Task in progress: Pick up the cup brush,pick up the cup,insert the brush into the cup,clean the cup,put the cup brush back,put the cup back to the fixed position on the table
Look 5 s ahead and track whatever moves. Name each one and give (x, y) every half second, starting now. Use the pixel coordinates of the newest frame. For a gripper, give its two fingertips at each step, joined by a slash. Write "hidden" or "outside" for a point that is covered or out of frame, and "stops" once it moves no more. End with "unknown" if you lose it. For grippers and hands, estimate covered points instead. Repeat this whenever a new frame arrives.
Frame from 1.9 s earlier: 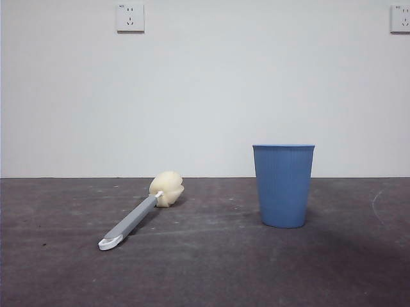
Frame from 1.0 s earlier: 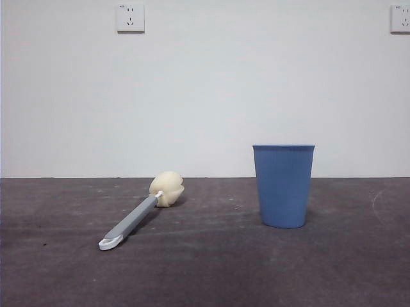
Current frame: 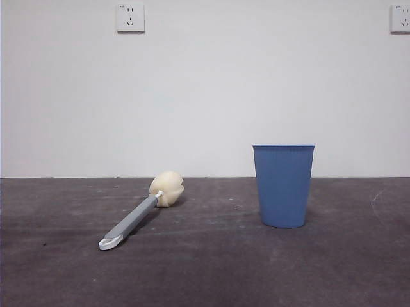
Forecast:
sponge cup brush with gray handle: (143, 209) (143, 209) (143, 209) (143, 209) (143, 209) (143, 209) (145, 209) (149, 201) (152, 134) (118, 67) (112, 63)
left gripper: outside (38, 56)/(81, 1) (73, 133)/(133, 115) (89, 203)/(155, 204) (92, 222)/(151, 226) (100, 230)/(142, 235) (110, 235)/(131, 239) (113, 226)/(129, 231) (103, 156)/(118, 159) (46, 88)/(43, 84) (33, 80)/(22, 80)
right gripper: outside outside outside outside outside outside outside outside outside (333, 119)/(386, 159) (289, 173)/(339, 197)

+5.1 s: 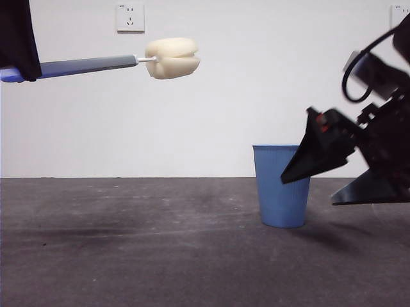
sponge cup brush with gray handle: (112, 63) (112, 63) (112, 63) (112, 63) (115, 68) (131, 72) (152, 88) (172, 121) (191, 142) (183, 156) (136, 140)
blue ribbed plastic cup: (283, 184) (283, 184) (283, 184) (286, 179) (300, 159) (335, 121) (355, 120) (335, 122) (295, 135) (278, 144) (284, 149)
left gripper: (33, 81)/(21, 81) (33, 81)/(21, 81) (33, 81)/(21, 81) (33, 81)/(21, 81) (24, 84)/(13, 83) (16, 90)/(6, 87) (15, 104)/(6, 100) (50, 136)/(32, 130) (96, 159)/(78, 155) (84, 177)/(66, 173) outside
right gripper: (283, 181)/(332, 202) (261, 200)/(299, 208) (252, 205)/(290, 212) (263, 205)/(291, 210) (282, 189)/(313, 191) (338, 157)/(364, 154) (391, 155)/(393, 147) (378, 152)/(361, 136) (345, 162)/(321, 137) (329, 168)/(305, 142) (330, 168)/(306, 142)

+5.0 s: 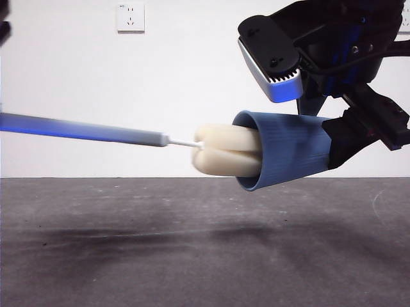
sponge cup brush with gray handle: (135, 139) (177, 152) (133, 148) (104, 132) (116, 151) (126, 198) (129, 207) stops
blue ribbed plastic cup: (284, 149) (277, 151) (278, 148) (276, 114) (262, 37) (267, 25) (267, 27) (268, 5) (264, 109) (272, 170) (277, 183)
left gripper: outside (63, 166)/(47, 161) (14, 185)/(2, 179) outside (69, 180)/(87, 185) (85, 229)/(103, 234) (90, 235)/(116, 236) (81, 201)/(135, 190) (28, 53)/(77, 18) (4, 36)/(50, 3) (2, 36)/(47, 5)
right gripper: (330, 168)/(306, 142) (326, 170)/(303, 144) (324, 171)/(304, 145) (303, 140)/(306, 124) (252, 58)/(304, 64) (250, 43)/(308, 53) (249, 44)/(309, 57) (243, 23)/(298, 36) (247, 139)/(288, 139) (257, 200)/(293, 199) (257, 214)/(298, 210)

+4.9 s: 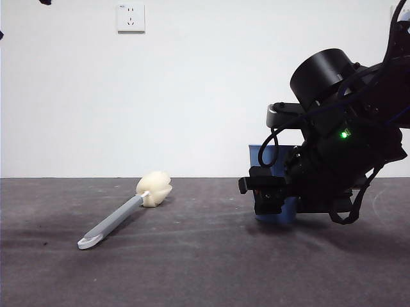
left gripper: (2, 36)/(47, 4) (1, 36)/(46, 6) (0, 36)/(44, 7) (0, 32)/(34, 1) (0, 61)/(8, 32) (0, 59)/(12, 29) outside outside outside outside outside
right gripper: (258, 212)/(295, 209) (255, 222)/(316, 218) (293, 122)/(365, 150) outside outside outside outside outside outside outside outside

